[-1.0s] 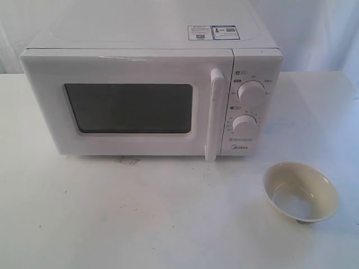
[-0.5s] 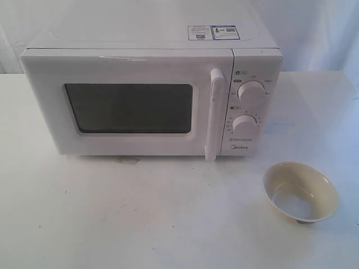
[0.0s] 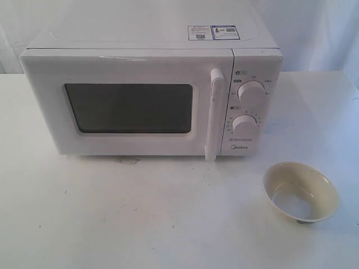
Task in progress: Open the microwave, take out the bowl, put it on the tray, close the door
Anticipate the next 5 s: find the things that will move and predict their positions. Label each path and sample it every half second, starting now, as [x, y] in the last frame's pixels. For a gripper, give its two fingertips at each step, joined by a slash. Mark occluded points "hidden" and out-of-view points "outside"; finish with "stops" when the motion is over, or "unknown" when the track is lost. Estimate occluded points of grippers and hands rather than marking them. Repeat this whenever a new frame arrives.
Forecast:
robot's right gripper: outside [347, 211]/[347, 211] outside outside stops

